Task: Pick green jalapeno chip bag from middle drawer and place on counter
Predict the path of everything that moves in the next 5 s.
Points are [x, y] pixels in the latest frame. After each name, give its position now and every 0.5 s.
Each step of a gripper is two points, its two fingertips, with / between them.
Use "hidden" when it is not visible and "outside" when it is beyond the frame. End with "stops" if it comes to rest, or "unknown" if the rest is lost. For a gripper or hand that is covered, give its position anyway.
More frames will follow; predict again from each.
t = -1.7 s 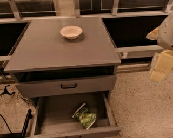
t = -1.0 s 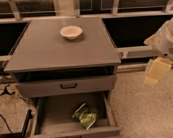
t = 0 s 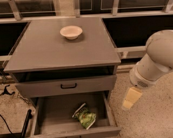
robot gripper with yellow fingers: [125, 109]/[131, 72] [124, 110]/[130, 74] [119, 113]/[127, 81] [112, 116]/[123, 90] [106, 117]/[118, 95] [101, 119]/[114, 98] [97, 120]/[111, 101] [94, 123]/[108, 103] [89, 123]/[104, 104] [86, 123]/[100, 105] [84, 123]/[96, 106]

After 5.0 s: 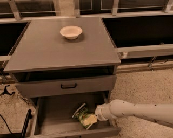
green jalapeno chip bag: [85, 116] [85, 116] [85, 116] [85, 116] [85, 116] [84, 115] [84, 115] [84, 115] [84, 113] [85, 110] [85, 108]
robot gripper with yellow fingers: [84, 123]/[96, 106] [83, 123]/[95, 108] [83, 124]/[95, 109] [84, 125]/[95, 110] [84, 125]/[95, 111] [85, 124]/[94, 112] [87, 121]/[92, 115] [88, 120]/[90, 117] [89, 117]/[91, 115] [90, 113]/[92, 111] [92, 110]/[93, 108]

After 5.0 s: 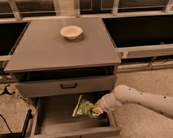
green jalapeno chip bag: [85, 108] [86, 107] [87, 106] [88, 104] [89, 97] [90, 90] [90, 77] [89, 60] [88, 49] [87, 43] [85, 42]
robot gripper with yellow fingers: [92, 110]/[93, 108] [93, 108]/[94, 106] [94, 107]/[95, 104] [95, 103]/[96, 100] [96, 95]/[97, 91] [97, 87]/[97, 83] [98, 74]/[98, 69] [97, 58]/[97, 54] [96, 47]/[96, 43] [95, 41]/[96, 37] [92, 40]/[93, 37]

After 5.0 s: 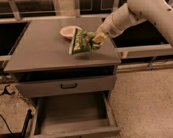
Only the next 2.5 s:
green jalapeno chip bag: [85, 42] [82, 45] [82, 47] [82, 48] stops
robot gripper with yellow fingers: [92, 40]/[93, 37] [90, 43]/[90, 40] [89, 46]/[90, 43] [89, 48]/[90, 45] [89, 49]/[90, 46] [87, 52]/[92, 44]

